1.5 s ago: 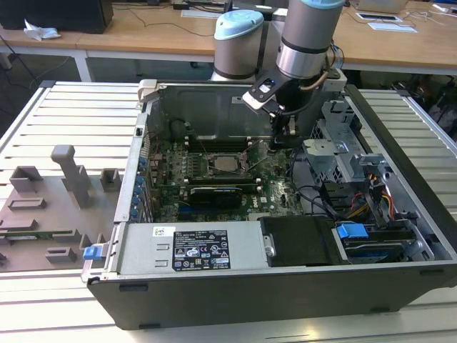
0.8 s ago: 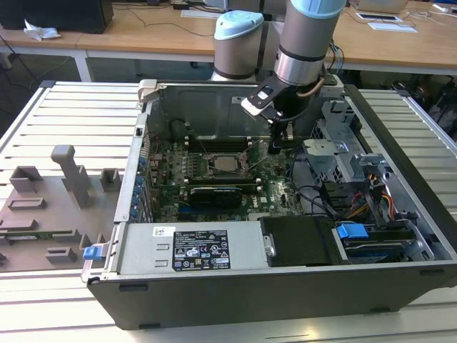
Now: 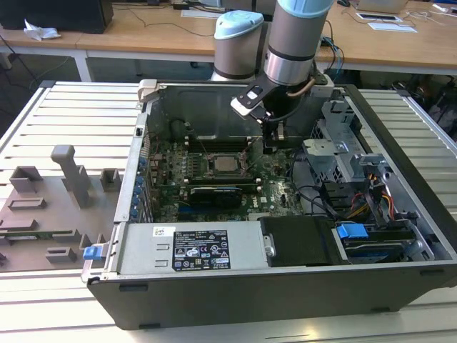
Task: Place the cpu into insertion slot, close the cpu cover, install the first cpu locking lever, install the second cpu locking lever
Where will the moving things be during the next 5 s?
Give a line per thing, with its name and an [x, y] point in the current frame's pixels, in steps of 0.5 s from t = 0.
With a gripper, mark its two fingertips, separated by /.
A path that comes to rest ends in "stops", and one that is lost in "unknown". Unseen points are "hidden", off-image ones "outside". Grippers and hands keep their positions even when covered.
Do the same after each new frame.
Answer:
metal CPU socket cover: [253, 154] [251, 153] [249, 153] [247, 152] [246, 152] [244, 152] [241, 153] [237, 154] [231, 157] [228, 161] [226, 164]
gripper: [266, 153]/[266, 153] [263, 153]/[262, 153] [260, 153]/[259, 153] [256, 153]/[256, 153] [254, 153]/[254, 153] [252, 153]/[252, 153] [250, 153]/[250, 153] [234, 158]/[234, 157] [222, 159]/[222, 159] [215, 160]/[215, 160] [211, 162]/[211, 162]

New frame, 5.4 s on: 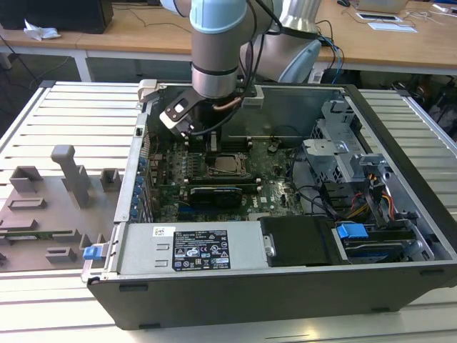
gripper: [211, 163]/[211, 162] [213, 163]/[213, 162] [219, 163]/[219, 162] [227, 162]/[227, 162] [228, 154]/[228, 154] [229, 146]/[229, 146] [230, 135]/[230, 135] stops

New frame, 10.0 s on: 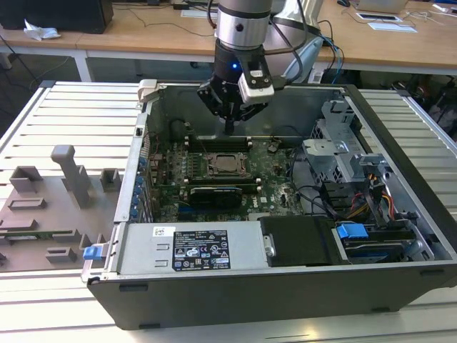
gripper: [229, 134]/[229, 134] [229, 134]/[229, 134] [229, 134]/[229, 134] [229, 134]/[229, 134] [231, 134]/[231, 134] [227, 134]/[226, 134] [205, 135]/[205, 135] [199, 132]/[198, 132] [194, 130]/[194, 130] [190, 130]/[190, 130] [189, 133]/[189, 133]

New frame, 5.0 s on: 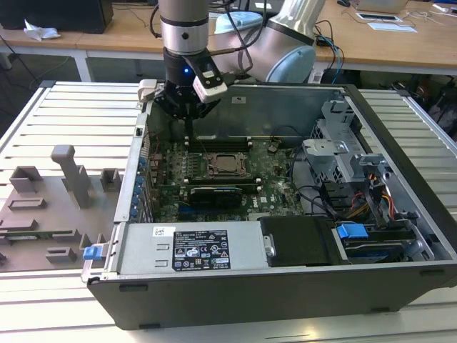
metal CPU locking lever: [201, 143] [204, 142] [212, 144] [223, 147] stops
gripper: [189, 133]/[189, 133] [196, 134]/[196, 134] [203, 134]/[203, 134] [207, 135]/[207, 135] [207, 135]/[207, 135] [207, 136]/[207, 136] [207, 138]/[207, 138] [207, 140]/[207, 140] [207, 141]/[207, 141] [207, 140]/[207, 140] [211, 142]/[211, 142]

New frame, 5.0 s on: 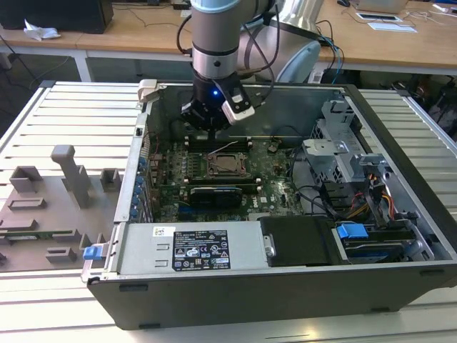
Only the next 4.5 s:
gripper: [211, 142]/[211, 142] [214, 143]/[214, 143] [215, 145]/[215, 145] [217, 146]/[216, 146] [219, 147]/[219, 147] [224, 148]/[224, 149] [226, 150]/[226, 150] [230, 152]/[230, 152] stops

